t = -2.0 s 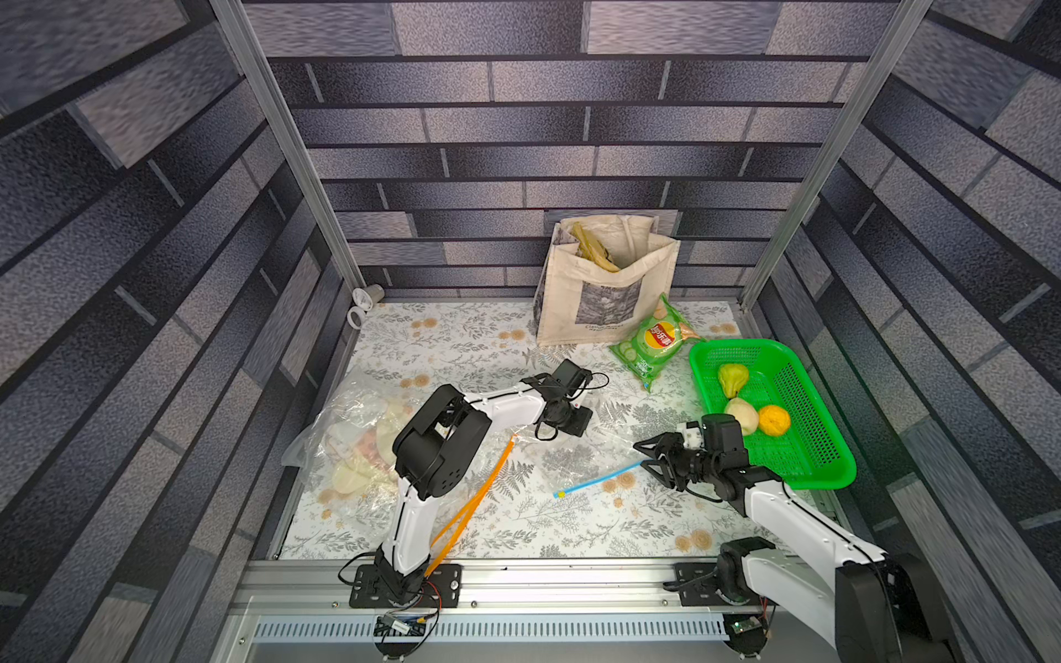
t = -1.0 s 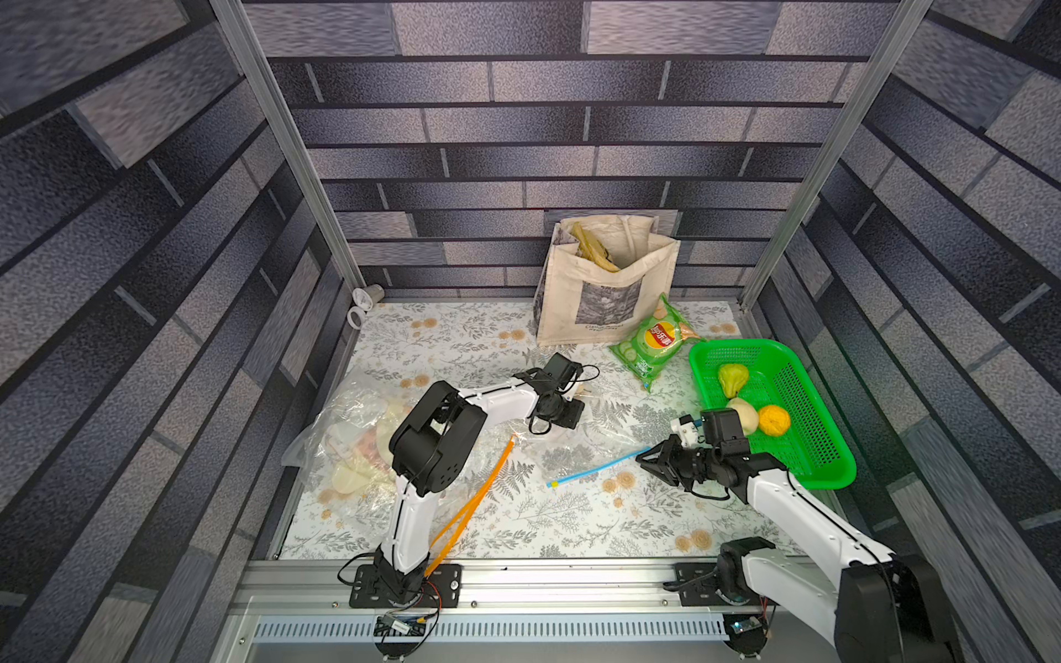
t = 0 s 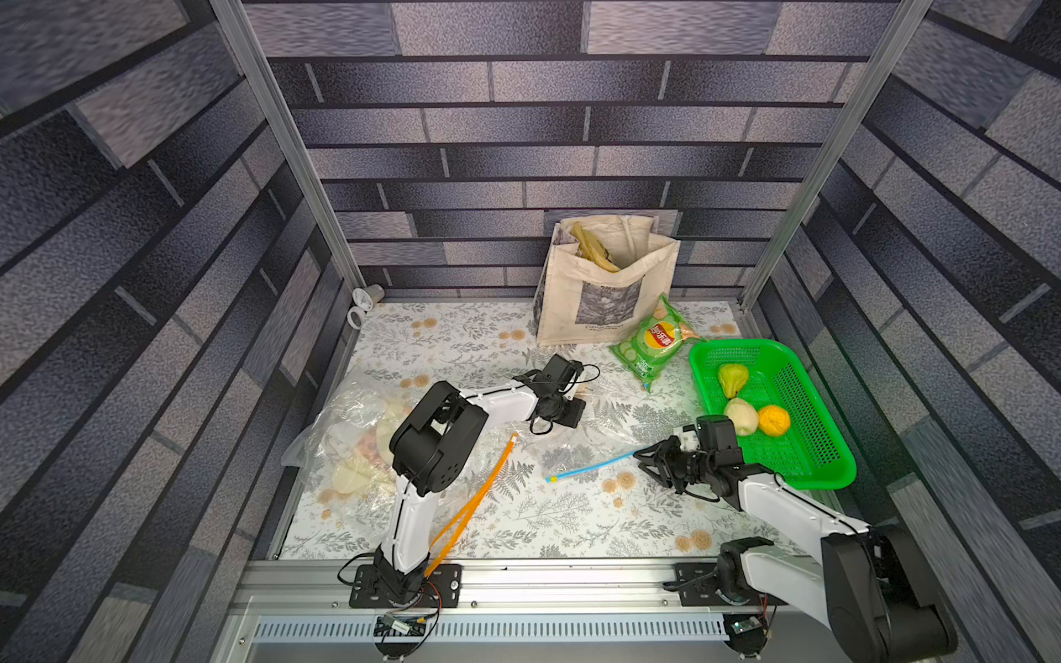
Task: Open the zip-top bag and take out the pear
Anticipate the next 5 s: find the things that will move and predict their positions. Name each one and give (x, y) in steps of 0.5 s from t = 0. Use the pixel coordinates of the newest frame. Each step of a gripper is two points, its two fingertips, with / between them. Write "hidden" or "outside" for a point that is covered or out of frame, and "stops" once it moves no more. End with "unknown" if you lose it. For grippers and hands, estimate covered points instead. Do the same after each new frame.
clear zip-top bag with blue zipper and pears: (582, 429) (582, 429) (582, 429) (582, 429) (580, 429) (580, 426) (580, 426) (580, 426) (580, 426) (571, 422) (559, 417)
robot's right gripper: (635, 454)/(640, 464) (636, 453)/(641, 464) (637, 453)/(641, 463) (637, 453)/(641, 463) (633, 447)/(639, 461) (633, 446)/(640, 458) (627, 438)/(633, 450) (626, 436)/(631, 448) (620, 436)/(626, 449) (593, 412)/(599, 424) (577, 402)/(584, 413)

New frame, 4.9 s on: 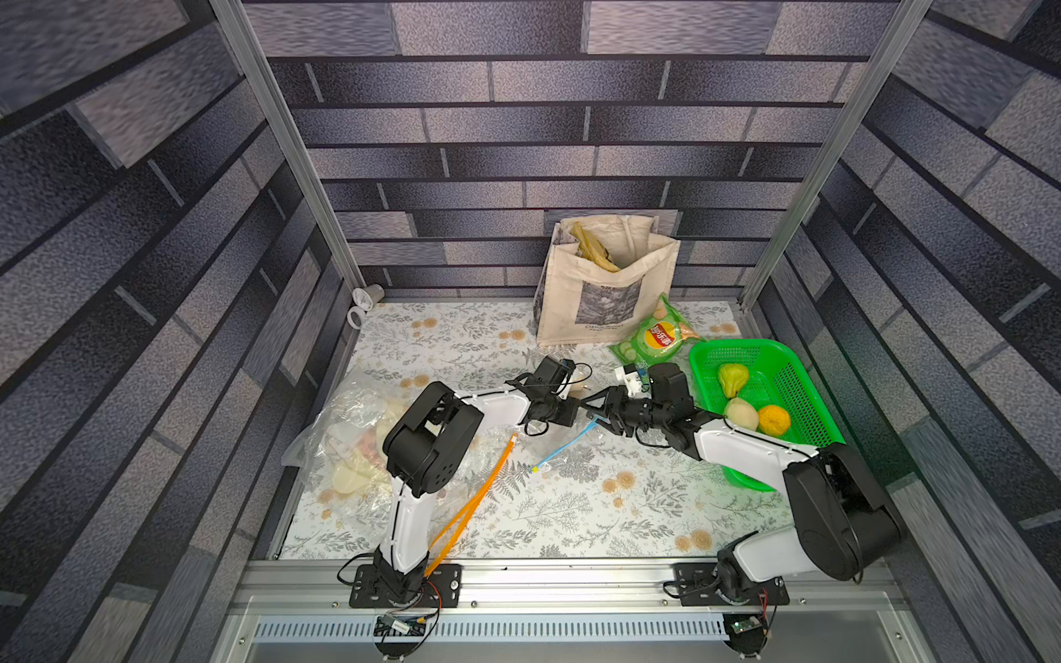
robot's left gripper: (572, 414)/(572, 414) (569, 416)/(569, 416) (546, 409)/(548, 409) (550, 422)/(553, 423) (558, 422)/(561, 422) (559, 420)/(562, 421) (559, 420)/(562, 420) (559, 419)/(562, 419) (559, 419)/(562, 419) (559, 419)/(561, 419) (544, 410)/(553, 411)
robot's right gripper: (579, 404)/(586, 414) (574, 391)/(578, 400) (581, 400)/(588, 409) (609, 427)/(619, 438) (611, 443)/(622, 457) (608, 433)/(617, 450) (603, 431)/(612, 448) (601, 430)/(610, 447) (600, 428)/(609, 445) (596, 426)/(605, 441) (586, 413)/(587, 413)

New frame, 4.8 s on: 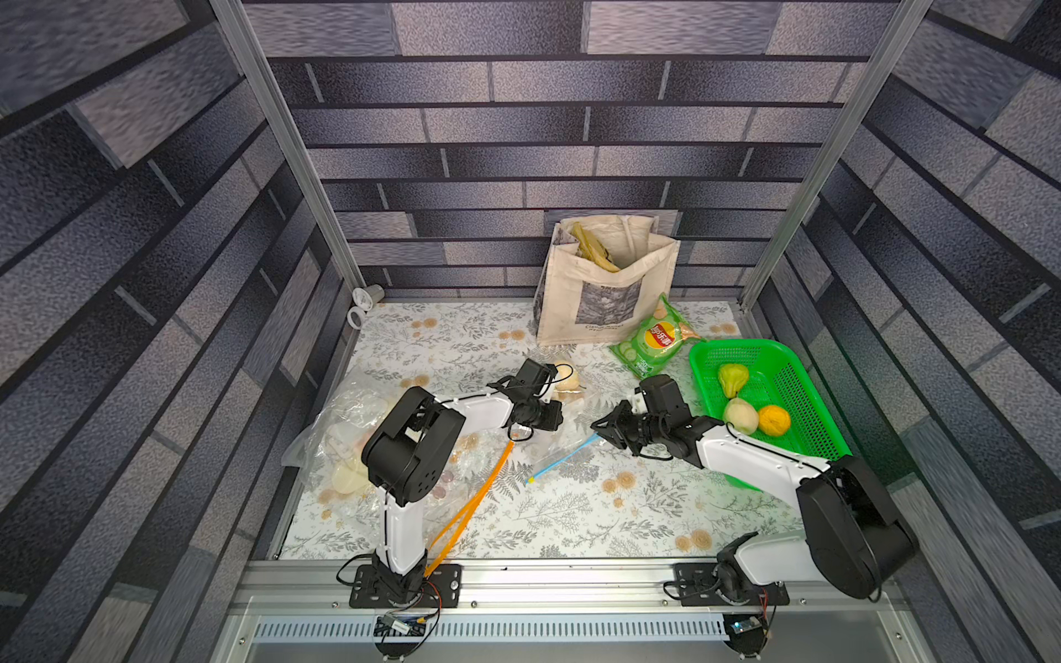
clear zip-top bag with blue zipper and pears: (559, 419) (548, 407) (544, 401) (543, 402) (542, 402) (541, 402) (540, 399) stops
robot's left gripper: (556, 419)/(561, 420) (544, 377)/(560, 380) (549, 393)/(559, 396) (554, 398)/(562, 402) (556, 390)/(565, 394) (560, 395)/(564, 398) (558, 397)/(559, 397) (555, 386)/(555, 386) (565, 388)/(565, 388) stops
robot's right gripper: (591, 426)/(594, 431) (576, 396)/(576, 396) (566, 390)/(566, 390) (563, 387)/(564, 387) (562, 388)/(562, 388) (561, 387)/(561, 387) (560, 385)/(563, 391) (575, 383)/(585, 393) (569, 387)/(581, 400) (569, 380)/(580, 395) (571, 383)/(575, 389)

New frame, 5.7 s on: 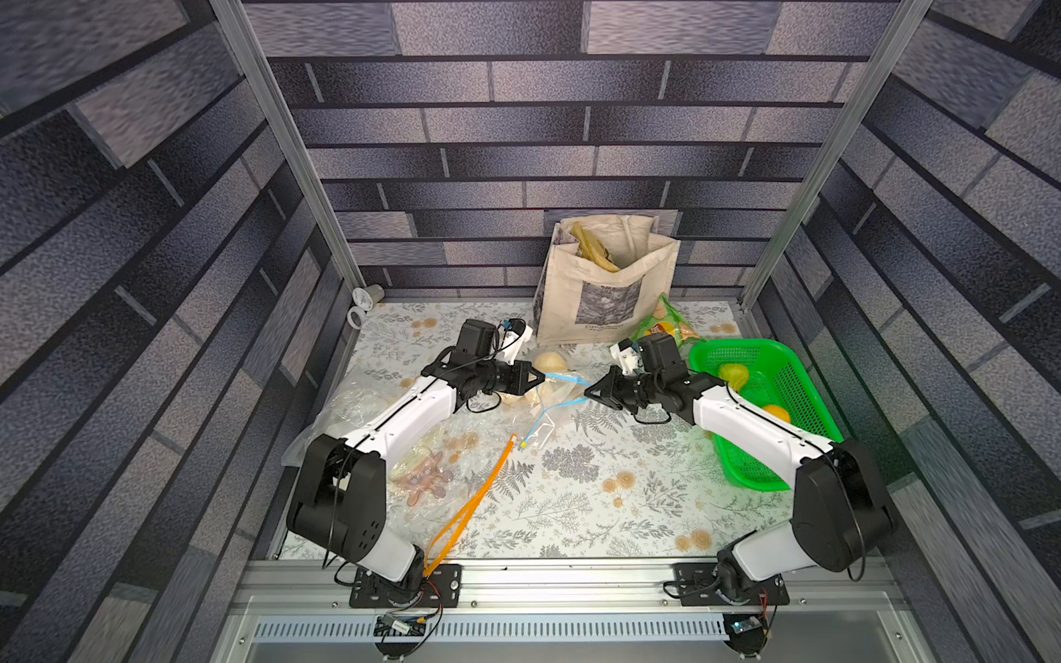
clear zip-top bag with blue zipper and pears: (544, 393) (534, 385) (529, 378) (511, 360) (526, 371) (533, 377) (537, 381) (540, 382) (544, 384) (550, 386) (552, 388)
robot's left gripper: (541, 377)/(542, 377) (527, 360)/(527, 360) (516, 342)/(517, 342) (491, 315)/(491, 315) (532, 338)/(533, 338) (555, 348)/(555, 349) (565, 350)/(566, 350) (551, 342)/(551, 343) (539, 340)/(540, 340) (569, 347)/(570, 348) (582, 347)/(583, 348)
robot's right gripper: (588, 392)/(588, 393) (588, 370)/(588, 370) (591, 362)/(604, 357) (581, 346)/(595, 346) (575, 348)/(590, 354) (576, 378)/(592, 391) (573, 370)/(586, 385) (587, 405)/(587, 405) (608, 403)/(608, 404) (605, 385)/(622, 387) (585, 384)/(599, 385)

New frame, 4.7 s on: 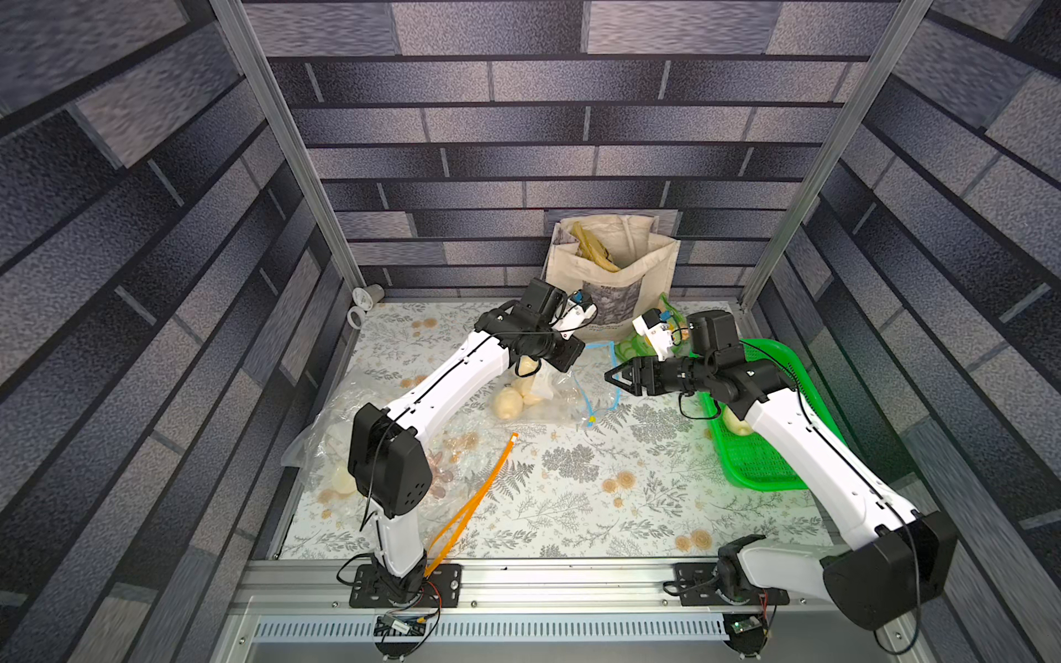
clear zip-top bag with blue zipper and pears: (552, 386) (552, 389) (554, 393) (556, 397) (557, 399) (559, 399) (553, 401) (548, 403) (542, 404) stops
robot's left gripper: (578, 352)/(579, 352) (582, 345)/(588, 349) (540, 333)/(558, 338) (495, 366)/(521, 366) (494, 390)/(517, 388) (514, 385)/(514, 385) (509, 350)/(509, 350) (491, 373)/(491, 373) (472, 375)/(472, 375) (471, 380)/(471, 380) (464, 379)/(465, 379)
robot's right gripper: (606, 377)/(622, 375) (579, 385)/(590, 387) (580, 385)/(589, 387) (585, 390)/(594, 392) (586, 396)/(596, 399) (591, 399)/(593, 399) (594, 407)/(594, 407) (588, 407)/(588, 407) (586, 393)/(586, 393) stops

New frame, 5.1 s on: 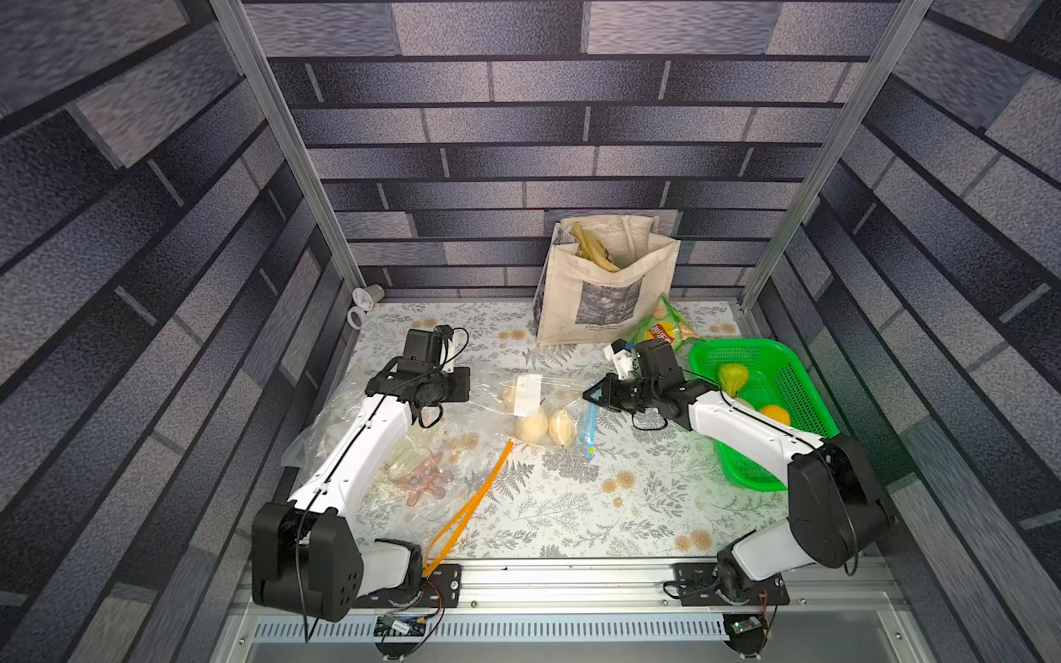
robot's left gripper: (463, 383)/(463, 383) (461, 377)/(461, 377) (449, 382)/(472, 382) (508, 369)/(532, 383) (532, 389)/(551, 408) (545, 393)/(546, 393) stops
robot's right gripper: (585, 394)/(585, 394) (581, 391)/(581, 391) (575, 394)/(575, 394) (568, 384)/(568, 384) (566, 382)/(567, 382) (564, 379)/(567, 382) (602, 393)/(617, 401) (587, 413)/(603, 424) (567, 409)/(584, 423) stops

